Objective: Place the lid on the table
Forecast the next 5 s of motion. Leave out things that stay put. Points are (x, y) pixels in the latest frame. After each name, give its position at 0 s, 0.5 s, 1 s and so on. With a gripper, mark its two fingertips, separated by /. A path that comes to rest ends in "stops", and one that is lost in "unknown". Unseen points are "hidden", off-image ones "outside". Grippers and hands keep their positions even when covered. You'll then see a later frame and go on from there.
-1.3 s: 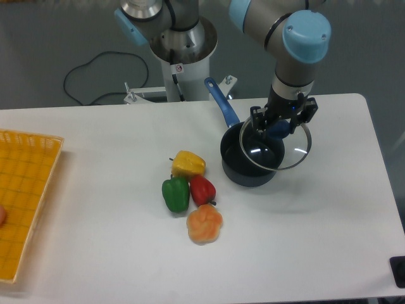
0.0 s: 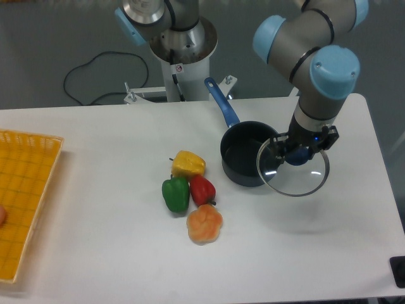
glass lid with blue knob: (293, 165) (299, 180) (303, 198) (297, 208) (287, 214) (279, 218) (275, 219) (272, 219) (269, 218) stops
gripper: (303, 158)/(286, 160) (309, 174)/(292, 176) (315, 192)/(298, 194) (307, 204)/(291, 206) (296, 211)/(279, 212) (290, 213)/(274, 215) (286, 216)/(269, 217) (282, 215)/(265, 216) (279, 214)/(262, 216) (277, 214)/(261, 215) (285, 213)/(255, 215)

